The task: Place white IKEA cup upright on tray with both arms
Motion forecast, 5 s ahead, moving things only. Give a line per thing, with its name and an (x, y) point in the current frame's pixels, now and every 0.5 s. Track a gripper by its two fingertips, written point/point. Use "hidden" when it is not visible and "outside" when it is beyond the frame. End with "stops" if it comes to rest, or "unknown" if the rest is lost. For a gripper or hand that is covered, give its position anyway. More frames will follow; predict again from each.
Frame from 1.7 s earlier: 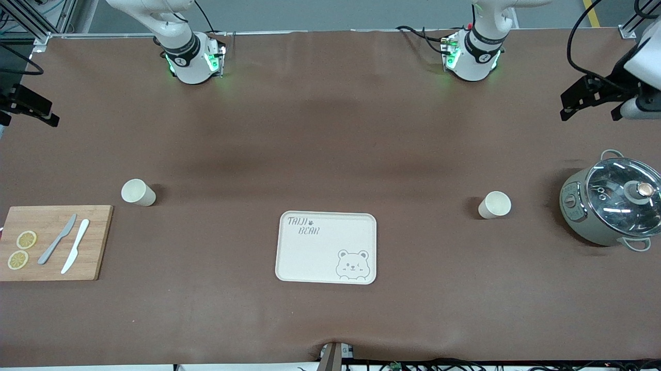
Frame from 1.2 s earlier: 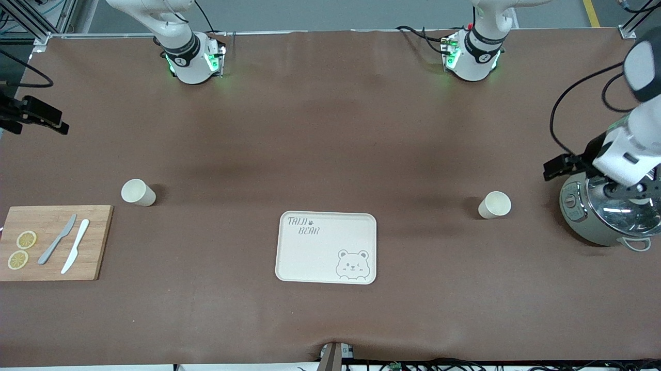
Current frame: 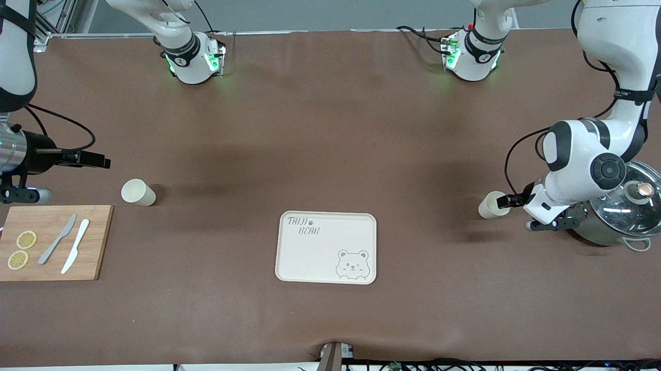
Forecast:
white cup: (495, 205) (493, 206) (492, 207) (458, 226) (408, 239) (369, 236) (356, 235) stops
white cup: (138, 193) (138, 193) (138, 193) (138, 193) (138, 193) (138, 193) (139, 192) (140, 189) (140, 191) (155, 192) (200, 201)
robot's left gripper: (500, 206)/(526, 204) (499, 204)/(512, 203) (501, 206)/(502, 206) (471, 224)/(472, 224) (412, 242)/(413, 241) (371, 231)/(372, 231) (361, 232)/(367, 231) (359, 246)/(382, 238) (410, 261)/(438, 249) (473, 252)/(504, 239) (545, 225)/(582, 216)
robot's right gripper: (74, 162)/(108, 163) (77, 166)/(110, 170) (81, 181)/(113, 184) (68, 180)/(98, 182) (85, 187)/(112, 188) (99, 192)/(125, 194) (111, 186)/(133, 187) (123, 183)/(133, 183) (126, 186)/(127, 186) (142, 185)/(142, 185) (197, 192)/(197, 193)

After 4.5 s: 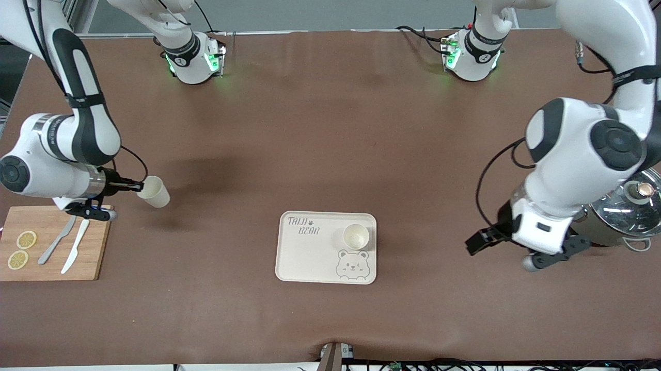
white cup: (153, 192) (197, 200) (241, 208) (273, 217) (286, 224) (290, 227) stops
robot's left gripper: (469, 252)/(500, 239) (542, 227)/(577, 218) (566, 186)/(608, 181) (564, 160)/(608, 157) (550, 146)/(594, 144) (542, 151)/(585, 150) (547, 148)/(591, 148) (556, 138)/(601, 137) stops
robot's right gripper: (140, 185)/(140, 185) (193, 192)/(194, 192) (234, 198)/(235, 199) (275, 208)/(276, 208) (283, 213)/(284, 213) (290, 214)/(292, 219) (279, 211)/(288, 234) (261, 218)/(275, 244) (230, 226)/(247, 251) (175, 209)/(200, 228) (106, 202)/(135, 214)

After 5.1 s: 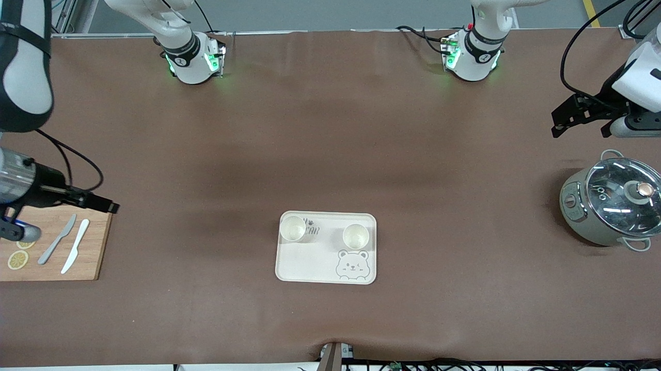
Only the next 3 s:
robot's right gripper: (86, 199)/(117, 209) (24, 165)/(64, 168) (25, 137)/(69, 137) stops

